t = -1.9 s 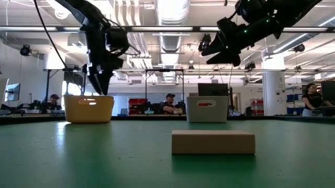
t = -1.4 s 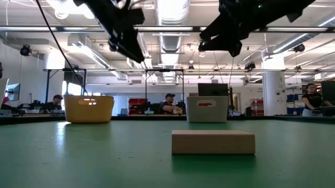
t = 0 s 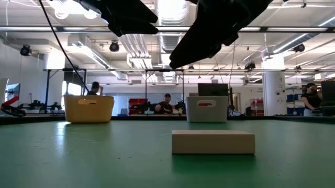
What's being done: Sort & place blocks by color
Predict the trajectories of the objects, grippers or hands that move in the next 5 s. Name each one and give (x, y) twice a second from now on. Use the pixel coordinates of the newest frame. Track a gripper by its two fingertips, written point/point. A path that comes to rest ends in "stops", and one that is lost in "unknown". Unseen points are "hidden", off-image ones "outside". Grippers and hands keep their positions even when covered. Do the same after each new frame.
tan wooden block: (214, 142) (214, 142) (214, 142) (214, 142) (214, 142) (207, 137) (211, 128) (211, 113) (204, 95) (203, 89) hidden
robot's left gripper: (156, 30)/(156, 21) (156, 31)/(155, 22) (156, 31)/(155, 22) (156, 31)/(155, 22) (156, 31)/(155, 22) (155, 32)/(155, 23) (155, 32)/(155, 23) (156, 29)/(155, 20) (150, 5)/outside (143, 1)/outside (115, 31)/(107, 26)
robot's right gripper: (173, 59)/(173, 66) (173, 75)/(173, 79) (179, 93)/(174, 98) (237, 112)/(210, 111) (209, 149)/(191, 136) (208, 148)/(199, 136) (202, 142)/(198, 135) (214, 74)/(212, 70) (203, 80)/(205, 77) (199, 87)/(205, 85) (199, 71)/(202, 72)

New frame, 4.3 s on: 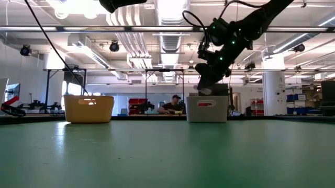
robot's left gripper: outside (136, 12)/(132, 4) (100, 34)/(91, 28) (86, 36)/(76, 29) (80, 35)/(70, 28) (80, 46)/(71, 41) (78, 45)/(76, 43) (78, 40)/(77, 40) (78, 43)/(78, 42) stops
robot's right gripper: (199, 86)/(203, 85) (196, 83)/(201, 83) (215, 60)/(215, 61) (240, 52)/(239, 54) (250, 53)/(248, 55) (255, 53)/(253, 55) (259, 49)/(257, 51) (260, 44)/(258, 44) (259, 48)/(256, 50) stops

